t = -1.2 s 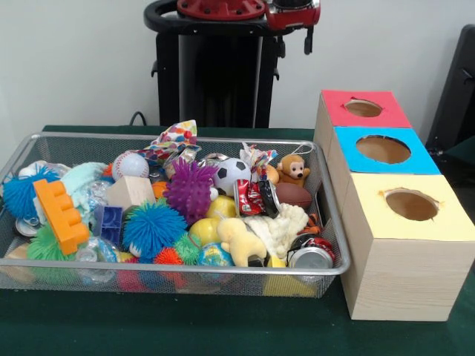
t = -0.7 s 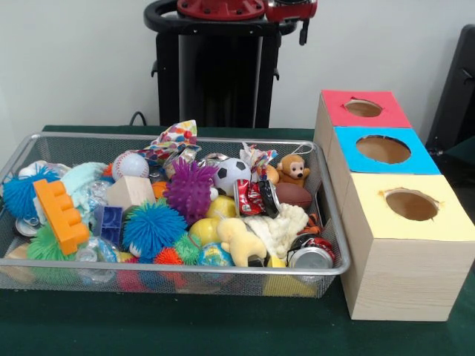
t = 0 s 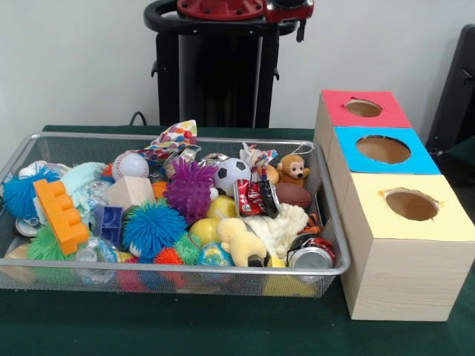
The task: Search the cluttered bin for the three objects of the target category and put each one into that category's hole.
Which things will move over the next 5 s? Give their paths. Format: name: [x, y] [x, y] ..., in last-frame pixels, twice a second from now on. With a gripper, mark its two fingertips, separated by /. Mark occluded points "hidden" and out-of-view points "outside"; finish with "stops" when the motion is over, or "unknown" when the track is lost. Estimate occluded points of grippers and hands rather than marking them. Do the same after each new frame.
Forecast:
gripper: [295, 40]/[277, 43] [295, 57]/[278, 60] [295, 67]/[278, 70] [289, 78]/[272, 81] [280, 90]/[263, 92] [268, 100]/[251, 101] [257, 99]/[239, 99] [240, 108]/[222, 107] [220, 124]/[201, 123] [193, 134]/[174, 133] [170, 135]/[151, 134]

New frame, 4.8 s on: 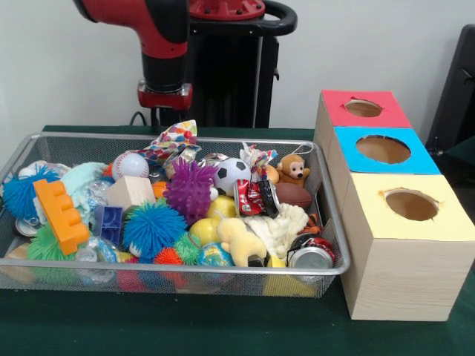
gripper: [178, 134]/[159, 132] [164, 139]/[145, 138] [164, 139]/[145, 139] [164, 135]/[144, 135] [148, 115]/[128, 114] [135, 105]/[113, 103] [149, 116]/[127, 116] [152, 141]/[131, 141] [151, 143]/[130, 144] [150, 141]/[129, 142] [139, 122]/[116, 122]

